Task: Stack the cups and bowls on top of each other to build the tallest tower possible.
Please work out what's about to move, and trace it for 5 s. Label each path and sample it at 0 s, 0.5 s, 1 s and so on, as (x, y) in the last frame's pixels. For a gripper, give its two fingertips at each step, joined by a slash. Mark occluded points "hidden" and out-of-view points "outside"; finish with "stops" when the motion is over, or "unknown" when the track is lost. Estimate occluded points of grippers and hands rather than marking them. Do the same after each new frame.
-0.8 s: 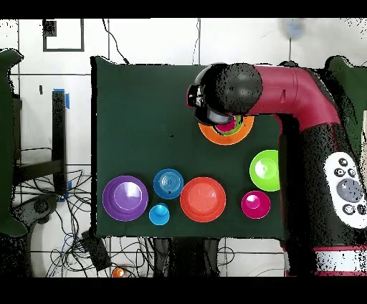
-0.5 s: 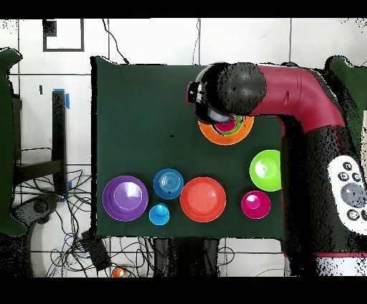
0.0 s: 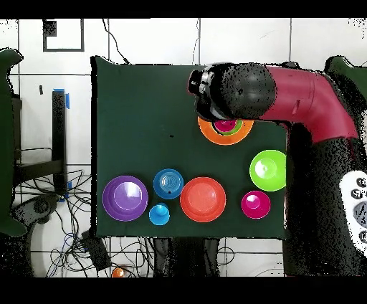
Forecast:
gripper: (206, 81)/(220, 85) (212, 100)/(226, 105) (215, 124)/(227, 129) (214, 147)/(226, 150) (211, 177)/(223, 179) (213, 201)/(224, 202) (227, 205)/(237, 208) (241, 209)/(252, 214) (237, 205)/(248, 208) (225, 196)/(236, 198) (227, 192)/(238, 194)

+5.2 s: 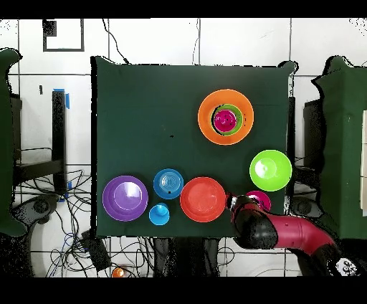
gripper: (232, 191)/(242, 194) (239, 194)/(249, 196) (238, 189)/(248, 191) (236, 187)/(246, 190) (236, 188)/(246, 190) (242, 190)/(242, 190) (241, 191)/(241, 191) (242, 190)/(242, 190) (241, 187)/(251, 190) stops

